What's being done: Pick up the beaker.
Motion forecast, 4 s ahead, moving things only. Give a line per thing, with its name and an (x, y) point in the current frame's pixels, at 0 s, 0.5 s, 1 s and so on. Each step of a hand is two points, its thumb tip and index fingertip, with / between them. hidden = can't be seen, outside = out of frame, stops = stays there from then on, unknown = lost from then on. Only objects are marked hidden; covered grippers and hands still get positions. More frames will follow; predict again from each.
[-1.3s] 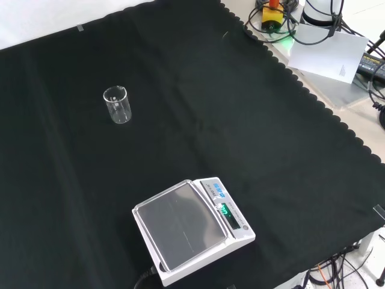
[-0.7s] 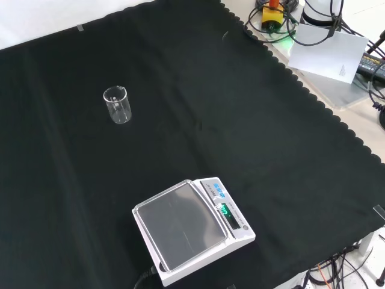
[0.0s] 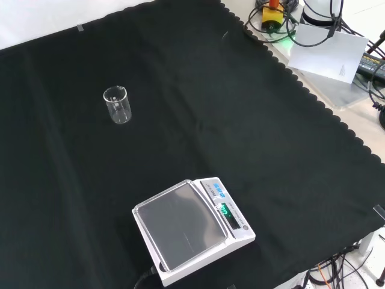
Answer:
white five-fingered robot hand: outside (183, 20)/(125, 0) (155, 49)/(99, 30) (133, 73)/(79, 56) (129, 84)/(76, 70) (132, 91)/(79, 81) (134, 100)/(81, 92) (134, 109)/(82, 102) (136, 114)/(86, 110)

